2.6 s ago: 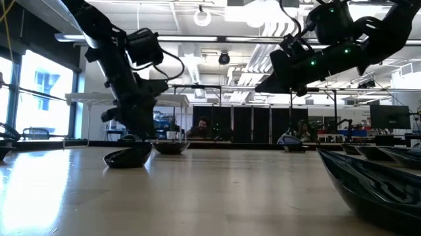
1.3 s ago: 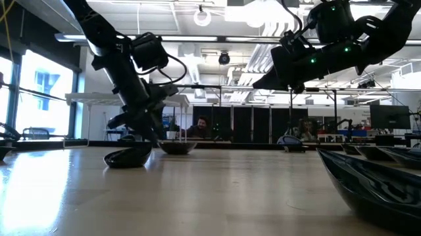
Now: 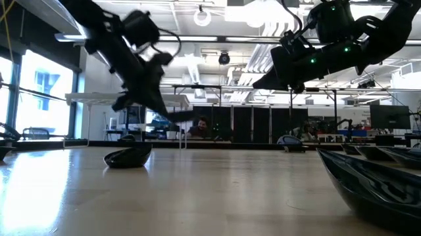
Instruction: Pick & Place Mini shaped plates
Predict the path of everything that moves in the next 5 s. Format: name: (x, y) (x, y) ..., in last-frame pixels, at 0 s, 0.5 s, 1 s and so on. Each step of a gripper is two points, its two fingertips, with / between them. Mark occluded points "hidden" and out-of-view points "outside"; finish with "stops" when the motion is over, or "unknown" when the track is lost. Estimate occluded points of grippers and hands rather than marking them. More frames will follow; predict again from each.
black shallow mini dish: (180, 117) (160, 64) (132, 75) hidden hidden hidden hidden hidden hidden hidden hidden
black teardrop mini plate: (128, 157) (128, 157) (128, 157) (128, 157) (128, 157) (128, 157) (128, 157) (128, 157) (128, 157) (124, 157) (132, 108)
robot's left gripper: (165, 112)/(165, 112) (144, 62)/(144, 62) (120, 72)/(120, 72) (119, 86)/(119, 86) (118, 86)/(122, 84) (128, 68)/(128, 68) (140, 84)/(140, 84) (144, 118)/(144, 118) (134, 140)/(142, 135) (138, 153)/(140, 151) (159, 104)/(159, 104)

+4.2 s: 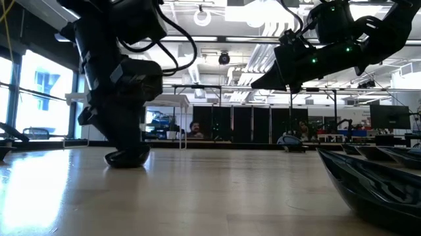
black teardrop mini plate: (128, 157) (122, 157) (139, 75) (124, 53) (108, 75) (104, 83) (104, 88) (103, 93) (102, 94) (100, 94) (98, 94)
robot's left gripper: (130, 155)/(137, 151) (141, 150)/(141, 150) (153, 74)/(153, 74) (129, 53)/(129, 53) (113, 76)/(113, 76) (109, 80)/(109, 80) (109, 89)/(109, 89) (109, 89)/(111, 89) (108, 89)/(110, 89) (117, 97)/(117, 97) (112, 93)/(112, 93)

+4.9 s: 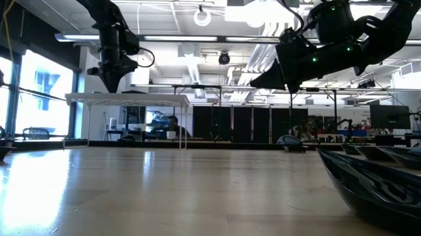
black teardrop mini plate: (408, 158) (408, 158) (408, 158) (408, 158) (408, 158) (408, 158) (408, 158) (386, 149) (295, 103) (189, 137) (165, 150)
robot's left gripper: (113, 95)/(114, 95) (116, 79)/(116, 78) (152, 66)/(152, 66) (160, 67)/(160, 67) (155, 70)/(155, 70) (155, 69)/(155, 69) (155, 69)/(155, 69) (155, 69)/(155, 69) (155, 71)/(155, 71) stops
robot's right gripper: (251, 84)/(251, 84) (251, 84)/(251, 84) (251, 84)/(251, 84) (256, 91)/(256, 91) (316, 108)/(322, 109) (355, 112)/(366, 114) (403, 145)/(408, 148) (409, 165)/(411, 166) (294, 112)/(294, 112) (192, 138)/(192, 138) (174, 144)/(177, 147)

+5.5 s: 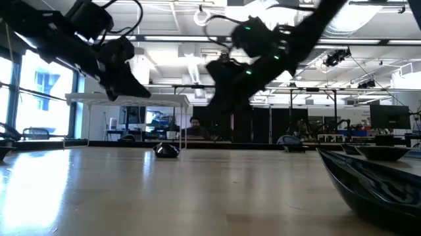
black teardrop mini plate: (166, 150) (166, 150) (166, 150) (168, 150) (171, 150) (174, 151) (170, 139) (165, 125) (150, 108) (130, 89) (114, 76)
robot's left gripper: (150, 96)/(150, 96) (141, 130)/(144, 128) (148, 148)/(155, 145) (150, 150)/(155, 148) (159, 146)/(162, 144) (156, 155)/(169, 149) (156, 157)/(162, 155) (153, 141)/(153, 141) (143, 91)/(143, 91) (113, 64)/(113, 64) (107, 75)/(107, 75)
robot's right gripper: (203, 116)/(204, 116) (244, 116)/(244, 116) (250, 102)/(251, 102) (251, 104)/(251, 104) (251, 104)/(251, 104) (251, 104)/(251, 105) (251, 104)/(251, 105) (251, 104)/(251, 105) (252, 105)/(252, 105) (250, 103)/(250, 104) (248, 98)/(248, 99)

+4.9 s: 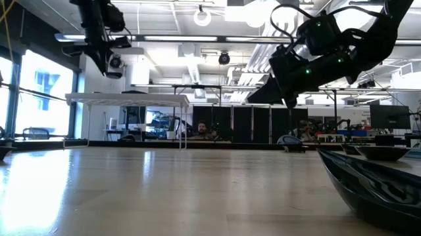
black teardrop mini plate: (114, 75) (112, 82) (108, 90) (105, 91) stops
robot's left gripper: (106, 75)/(106, 75) (105, 81)/(105, 81) (99, 88)/(99, 88) (96, 89)/(99, 89) (93, 87)/(102, 89) (112, 88)/(112, 88) (109, 91)/(109, 91) stops

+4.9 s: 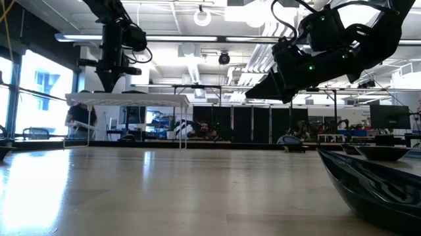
robot's left gripper: (109, 93)/(109, 93) (112, 92)/(112, 92) (106, 90)/(106, 90) (112, 92)/(112, 92) (110, 93)/(110, 93) (140, 81)/(140, 81) (154, 78)/(154, 78) (158, 97)/(158, 97) (172, 74)/(172, 74) (164, 72)/(164, 72) (161, 77)/(161, 77)
robot's right gripper: (246, 95)/(246, 95) (246, 95)/(246, 95) (246, 95)/(246, 95) (246, 95)/(246, 95) (246, 95)/(246, 95) (247, 97)/(247, 97) (248, 97)/(248, 97) (251, 103)/(251, 104) (282, 103)/(282, 103) (331, 114)/(332, 114) (371, 138)/(376, 138)

